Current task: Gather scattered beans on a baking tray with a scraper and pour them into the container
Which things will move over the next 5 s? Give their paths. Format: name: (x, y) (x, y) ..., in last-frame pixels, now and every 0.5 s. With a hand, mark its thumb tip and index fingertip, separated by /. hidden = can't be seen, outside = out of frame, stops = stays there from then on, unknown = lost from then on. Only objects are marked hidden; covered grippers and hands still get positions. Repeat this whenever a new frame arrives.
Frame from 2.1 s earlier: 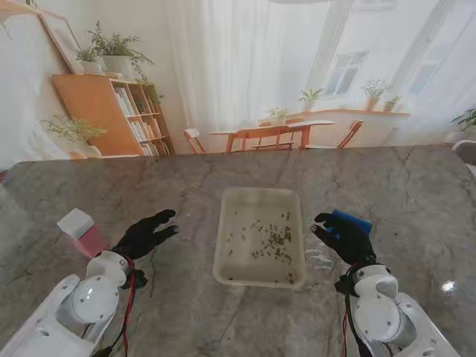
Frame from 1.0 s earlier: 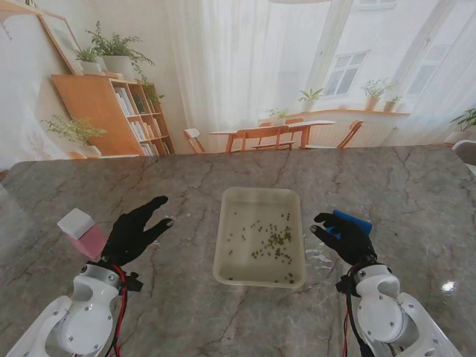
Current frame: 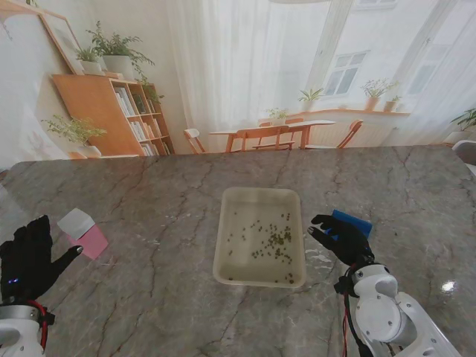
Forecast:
pink square bottle: (88, 239) (88, 238) (88, 238) (88, 238) (88, 237) (88, 237) (92, 235) (97, 233) (140, 218) (185, 202) (208, 201)
white square cap: (76, 224) (76, 223) (77, 223) (77, 222) (77, 222) (77, 222) (81, 219) (86, 216) (134, 198) (185, 180) (213, 181)
left robot hand: (82, 248)/(47, 216) (88, 247)/(52, 220) (94, 245)/(58, 224) (100, 243)/(63, 228) (99, 242)/(63, 225) (98, 240)/(63, 223) (104, 238)/(70, 221) (110, 237)/(77, 219) (151, 224)/(124, 201) (193, 212)/(174, 182) (215, 214)/(201, 179)
right robot hand: (309, 229)/(312, 221) (306, 230)/(309, 223) (303, 232)/(305, 224) (300, 233)/(302, 226) (297, 234)/(299, 228) (295, 235)/(297, 229) (295, 235)/(297, 229) (295, 235)/(297, 229) (294, 228)/(297, 220) (293, 221)/(296, 210) (274, 216)/(275, 193)

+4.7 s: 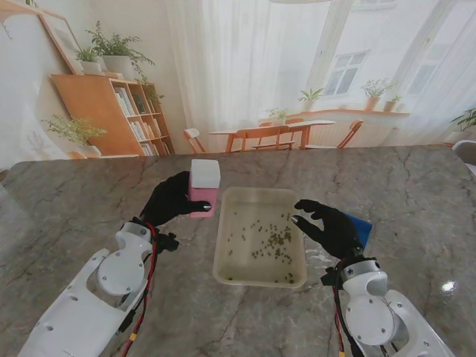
pink square bottle: (203, 196) (213, 206) (221, 213) stops
white square cap: (205, 173) (219, 186) (230, 196) (231, 196) (231, 197) (230, 196) stops
left robot hand: (210, 207)/(193, 174) (219, 219)/(207, 183) (226, 229)/(218, 190) (227, 229)/(219, 190) (226, 228)/(217, 190) stops
right robot hand: (292, 218)/(295, 206) (259, 215)/(260, 184) (232, 215)/(229, 169) (227, 217)/(218, 177) (232, 215)/(214, 182) (226, 202)/(213, 167) (218, 192)/(213, 157) (213, 200)/(211, 170) (213, 195)/(209, 166) (213, 191)/(207, 161) (215, 192)/(205, 163)

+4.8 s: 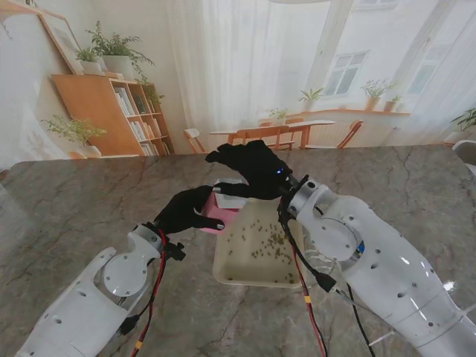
pink square bottle: (220, 212) (219, 212) (218, 212) (219, 211) (218, 210) (218, 209) (213, 205) (207, 203) (204, 206) (201, 210) (201, 211)
white square cap: (231, 193) (228, 194) (226, 194) (226, 192) (228, 187) (245, 172) (304, 177) (360, 203) (395, 230) (408, 241) (403, 238)
left robot hand: (224, 226)/(215, 188) (223, 226)/(214, 188) (223, 227)/(213, 189) (222, 226)/(213, 188) (222, 225)/(212, 187) (222, 224)/(212, 186) (218, 222)/(206, 184) (213, 220)/(199, 183) (209, 223)/(194, 186) (207, 226)/(193, 189) (207, 227)/(193, 190)
right robot hand: (213, 188)/(206, 158) (217, 197)/(204, 171) (220, 206)/(202, 183) (225, 208)/(205, 186) (224, 203)/(207, 184) (237, 187)/(226, 170) (296, 192)/(288, 174) (352, 217)/(345, 200) (384, 242)/(379, 226) (397, 250)/(395, 234) (390, 244)/(388, 228)

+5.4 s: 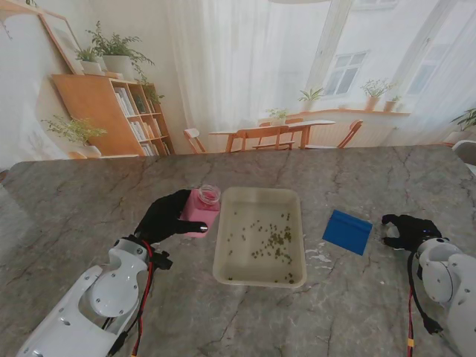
pink square bottle: (201, 212) (200, 212) (198, 212) (188, 212) (187, 214) (188, 218) (187, 222) (187, 226) (189, 231) stops
left robot hand: (207, 228)/(193, 191) (206, 228)/(192, 191) (203, 228)/(189, 191) (194, 224)/(179, 192) (193, 226)/(178, 196) (194, 230)/(179, 201) (192, 235)/(178, 207) (191, 239)/(178, 213) (192, 244)/(179, 219) (187, 249)/(175, 221) (173, 257)/(165, 223)
right robot hand: (384, 239)/(383, 221) (378, 229)/(380, 204) (363, 202)/(369, 172) (319, 194)/(329, 165) (296, 194)/(308, 168) (294, 197)/(306, 173) (296, 199)/(308, 176) (298, 200)/(310, 177) stops

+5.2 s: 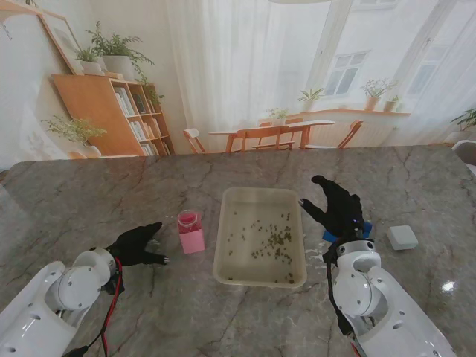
left robot hand: (168, 260)/(161, 223) (149, 236)/(135, 194) (162, 227)/(150, 183) (163, 230)/(151, 187) (163, 230)/(151, 189) (165, 231)/(154, 191) stops
right robot hand: (300, 201)/(312, 178) (307, 203)/(318, 179) (318, 206)/(323, 178) (328, 211)/(325, 175) (331, 220)/(327, 184) (335, 227)/(334, 193) (334, 228)/(335, 198) (331, 231)/(333, 201) (327, 235)/(331, 205) (326, 241)/(327, 207) (325, 237)/(324, 206)

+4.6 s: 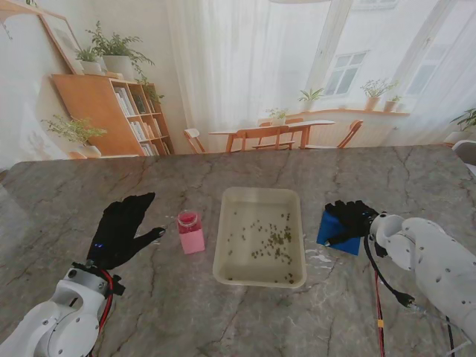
blue scraper: (340, 232) (338, 231) (340, 233) (340, 236) (341, 232) (340, 233) (339, 236) (341, 231) (337, 220) (305, 196) (276, 194)
right robot hand: (326, 242)/(326, 207) (325, 235)/(324, 206) (326, 234)/(326, 210) (325, 236)/(324, 214) (327, 231)/(315, 204) (327, 231)/(319, 197) (329, 234)/(324, 199) (328, 230)/(324, 204) (318, 219)/(317, 202) (284, 196)/(284, 179) (256, 197)/(251, 181)

